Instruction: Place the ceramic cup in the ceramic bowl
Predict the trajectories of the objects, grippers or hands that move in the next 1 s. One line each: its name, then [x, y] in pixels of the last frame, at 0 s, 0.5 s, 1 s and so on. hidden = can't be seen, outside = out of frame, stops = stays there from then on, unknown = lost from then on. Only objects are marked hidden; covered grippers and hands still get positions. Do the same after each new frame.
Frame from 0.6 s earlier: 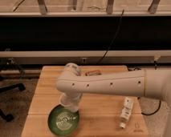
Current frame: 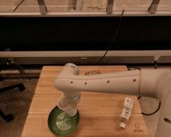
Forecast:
white ceramic cup: [68, 107] [65, 118] [64, 119]

